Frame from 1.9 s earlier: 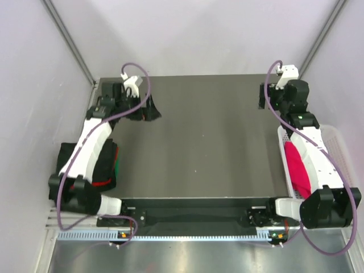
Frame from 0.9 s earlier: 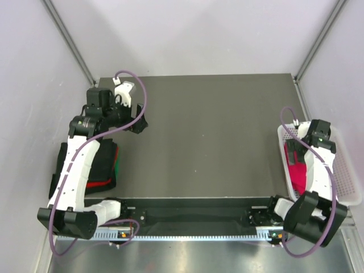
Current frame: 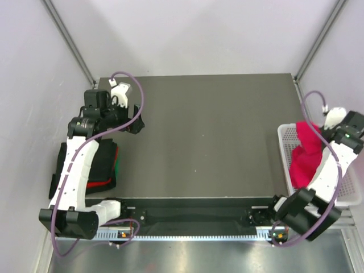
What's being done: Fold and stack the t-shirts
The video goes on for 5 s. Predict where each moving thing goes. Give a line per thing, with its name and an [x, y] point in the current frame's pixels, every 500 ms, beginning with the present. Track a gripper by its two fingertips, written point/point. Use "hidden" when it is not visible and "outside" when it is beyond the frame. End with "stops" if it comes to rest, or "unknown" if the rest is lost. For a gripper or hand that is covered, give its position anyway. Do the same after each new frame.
red t-shirt: [308, 156] [317, 121] [266, 82] [234, 119] [219, 136] stops
robot's left gripper: [126, 120]/[144, 125] [130, 122]/[147, 127] [127, 122]/[144, 127] [124, 126]/[141, 130] [124, 126]/[141, 130] [124, 129]/[140, 134] [124, 130]/[140, 135] stops
robot's right gripper: [329, 149]/[329, 149] [343, 97]/[343, 97] [301, 45]/[301, 45] [231, 102]/[231, 102] [232, 105]/[239, 99] [231, 152]/[232, 147] [230, 145]/[230, 144] [230, 98]/[230, 98] [234, 148]/[234, 143] [240, 147]/[241, 140] [239, 146]/[240, 140]

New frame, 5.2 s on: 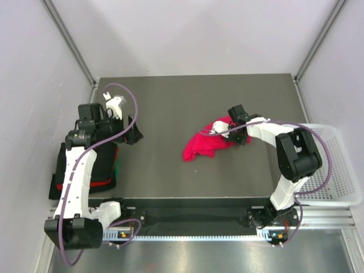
red t-shirt: [219, 136] [219, 134] [220, 131] [224, 132] [224, 132] [211, 134] [196, 138] stops
robot's left gripper: [128, 132]/[143, 136] [131, 133]/[145, 136] [163, 144]/[175, 152] [178, 146]/[187, 153] [184, 158]/[184, 158] [163, 123]/[163, 123] [147, 117]/[147, 117] [137, 90]/[147, 96] [133, 119]/[144, 124] [132, 124]/[142, 128] [131, 126]/[142, 130]
robot's right gripper: [240, 142]/[240, 141] [239, 110]/[239, 110] [236, 94]/[236, 94] [248, 93]/[248, 93] [250, 94]/[250, 94] [248, 104]/[248, 104] [248, 108]/[248, 108] [253, 102]/[257, 98] [232, 155]/[233, 149] [226, 159]/[226, 153] [225, 159]/[225, 153]

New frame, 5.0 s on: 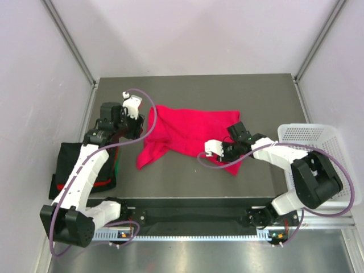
red t-shirt: [195, 135] [191, 134] [187, 132] [185, 131] [188, 132] [190, 133] stops
robot's left gripper: [131, 126]/[142, 130] [130, 127]/[141, 132] [132, 127]/[143, 132] [138, 132]/[148, 137] [138, 132]/[148, 137] [138, 133]/[148, 138] [137, 135]/[147, 140] stops
robot's right gripper: [225, 159]/[224, 154] [223, 160]/[222, 157] [225, 138]/[225, 138] [223, 127]/[223, 126] [222, 138]/[223, 134] [227, 144]/[228, 139] [227, 149]/[227, 145] [227, 144]/[227, 140] [227, 144]/[227, 141] [224, 141]/[224, 137] [222, 138]/[222, 135]

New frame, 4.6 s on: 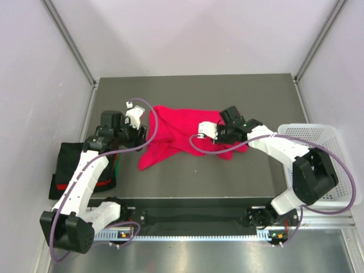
robot's left gripper: [136, 137]/[146, 142] [136, 137]/[146, 142] [136, 138]/[146, 143] [154, 139]/[163, 147] [152, 139]/[160, 145] [155, 138]/[157, 140] [154, 130]/[154, 130] [139, 101]/[139, 101] [143, 112]/[143, 112] [134, 108]/[142, 111] [141, 121]/[144, 122]
robot's right gripper: [223, 140]/[223, 136] [221, 139]/[221, 137] [222, 143]/[222, 143] [229, 109]/[229, 109] [232, 110]/[232, 110] [235, 113]/[235, 113] [248, 106]/[248, 106] [272, 93]/[272, 93] [259, 101]/[259, 101] [253, 97]/[253, 97] [251, 100]/[251, 100]

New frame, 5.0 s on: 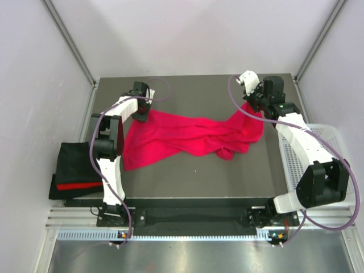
red t-shirt: [190, 136] [190, 136] [190, 136] [191, 135] [193, 133] [195, 127] [204, 128] [225, 143] [240, 153] stops
robot's left gripper: [141, 121]/[144, 122] [141, 121]/[145, 123] [143, 123]/[143, 123] [142, 123]/[144, 123] [143, 125]/[143, 125] [128, 94]/[128, 94] [105, 73]/[105, 73] [129, 101]/[136, 104] [192, 124]/[196, 126] [217, 138]/[221, 141] [223, 139]/[227, 143]
robot's right gripper: [251, 100]/[251, 100] [250, 102]/[250, 102] [250, 103]/[250, 103] [250, 103]/[250, 103] [251, 103]/[251, 103] [284, 77]/[284, 77] [315, 66]/[315, 66] [313, 92]/[313, 92] [294, 107]/[294, 107] [291, 111]/[291, 111] [293, 115]/[293, 115]

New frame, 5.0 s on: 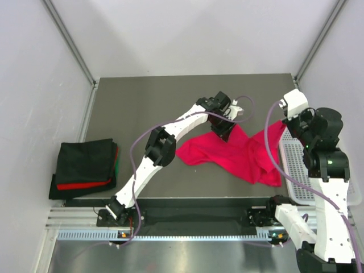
red t-shirt: [240, 153] [240, 153] [234, 146] [225, 137] [216, 128] [210, 136] [207, 149] [204, 154] [203, 143] [199, 135] [200, 132]
robot's left gripper: [224, 139]/[227, 143] [228, 142]/[228, 142] [195, 114]/[195, 114] [146, 91]/[146, 91] [109, 87]/[109, 87] [68, 94]/[68, 94] [109, 84]/[109, 84] [133, 102]/[133, 102] [137, 100]/[137, 100] [132, 90]/[132, 90] [136, 86]/[136, 86]
robot's right gripper: [293, 115]/[293, 115] [292, 119]/[292, 119] [293, 103]/[293, 103] [306, 80]/[306, 80] [339, 87]/[339, 87] outside [341, 54]/[341, 54] [275, 82]/[275, 82] [263, 74]/[263, 74] [257, 62]/[257, 62] [259, 63]/[259, 63]

